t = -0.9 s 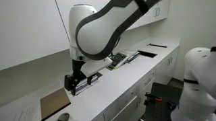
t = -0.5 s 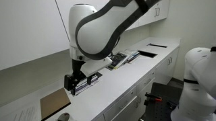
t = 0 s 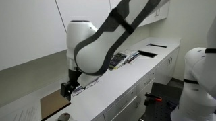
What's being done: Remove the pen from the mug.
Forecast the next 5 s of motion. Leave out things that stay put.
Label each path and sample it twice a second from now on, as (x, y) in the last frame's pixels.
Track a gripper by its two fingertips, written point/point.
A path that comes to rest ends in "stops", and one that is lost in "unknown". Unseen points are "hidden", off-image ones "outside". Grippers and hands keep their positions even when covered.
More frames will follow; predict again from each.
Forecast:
gripper: (83, 88)/(69, 98) (76, 102)/(66, 115) (73, 105)/(63, 118) (73, 109)/outside (68, 113)/outside (64, 117)/outside (62, 118)/outside (61, 116)/outside (65, 120)/outside outside (55, 118)/(53, 120)

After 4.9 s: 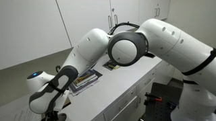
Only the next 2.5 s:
orange pen with black tip: hidden (54, 113) (67, 100) (89, 95) (100, 88) (101, 88)
gripper: (57, 120)/outside (52, 111)/(51, 113) (63, 98)/(62, 100) (87, 94)/(87, 96) (98, 88)/(98, 89) (99, 84)/(100, 87)

